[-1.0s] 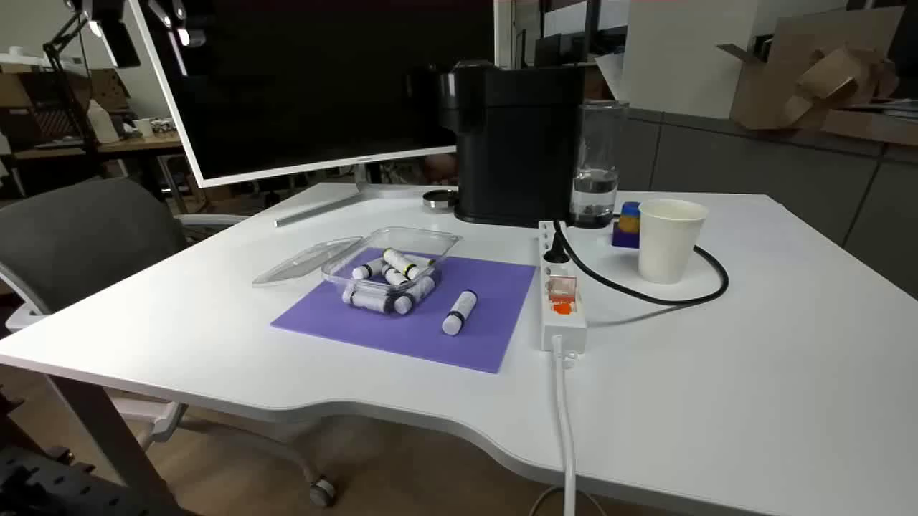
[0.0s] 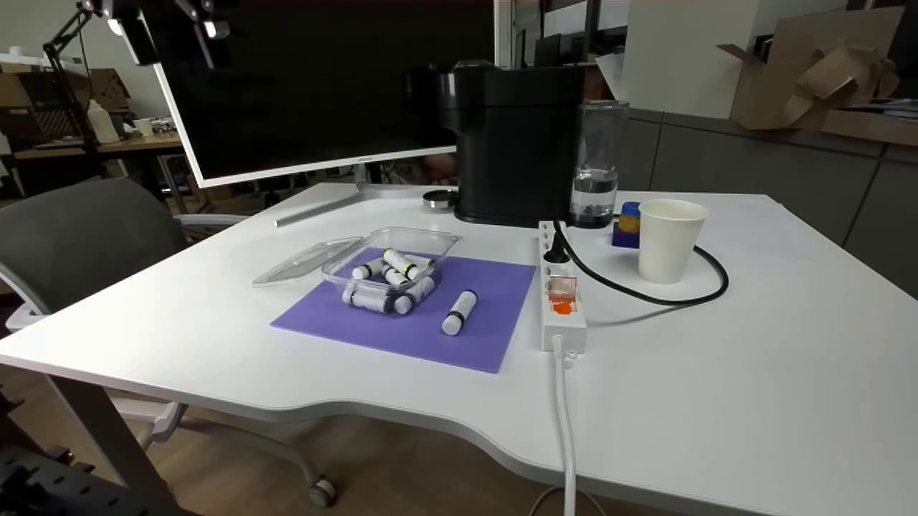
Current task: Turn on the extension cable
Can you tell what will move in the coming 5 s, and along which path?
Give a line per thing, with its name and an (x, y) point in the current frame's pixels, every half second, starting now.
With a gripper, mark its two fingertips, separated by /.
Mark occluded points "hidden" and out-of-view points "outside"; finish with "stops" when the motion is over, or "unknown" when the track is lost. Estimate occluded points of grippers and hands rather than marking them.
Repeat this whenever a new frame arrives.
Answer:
gripper: (224, 65)/(156, 62) (360, 66)/(277, 70) (450, 102)/(356, 106) (492, 120)/(404, 127) (535, 192)/(488, 193) (553, 219)/(552, 219) (553, 226)/(553, 226) (566, 258)/(565, 258) (567, 294)/(566, 294) (564, 301)/(563, 301) (571, 308)/(570, 308)

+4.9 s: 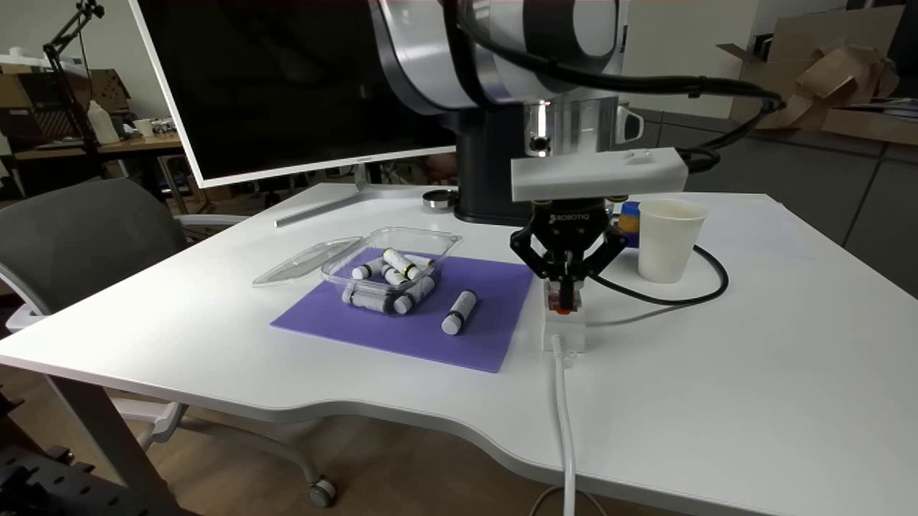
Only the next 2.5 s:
gripper: (569, 306)/(568, 306) (573, 309)/(573, 309) (575, 310)/(574, 310) (570, 297)/(569, 297) (561, 259)/(533, 261) (564, 214)/(495, 220)

